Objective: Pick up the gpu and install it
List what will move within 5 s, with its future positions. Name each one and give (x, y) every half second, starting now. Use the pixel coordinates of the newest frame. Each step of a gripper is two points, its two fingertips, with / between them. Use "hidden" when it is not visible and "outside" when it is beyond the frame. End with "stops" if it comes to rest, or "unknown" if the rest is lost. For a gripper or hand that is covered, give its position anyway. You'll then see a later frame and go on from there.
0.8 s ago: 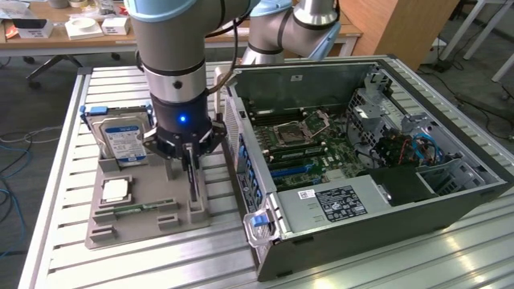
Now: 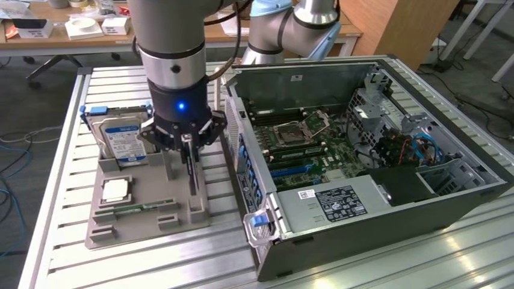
slim graphics card: (191, 161) (190, 156) (190, 151) (189, 147) (189, 144) (188, 139) (188, 134) (188, 130) (187, 125) (186, 121) (186, 116)
gripper: (195, 160)/(186, 161) (195, 155)/(185, 156) (194, 151)/(185, 152) (194, 148)/(184, 150) (194, 145)/(184, 147) (193, 141)/(183, 143) (193, 138)/(183, 139) (193, 134)/(182, 136) (192, 130)/(182, 131) (192, 125)/(181, 127) (191, 121)/(180, 122)

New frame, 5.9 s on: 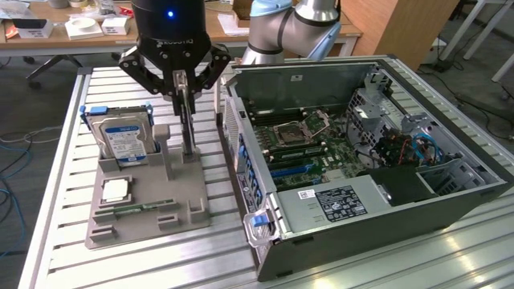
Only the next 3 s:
slim graphics card: (186, 107) (185, 105) (185, 103) (185, 102) (185, 102) (184, 99) (184, 96)

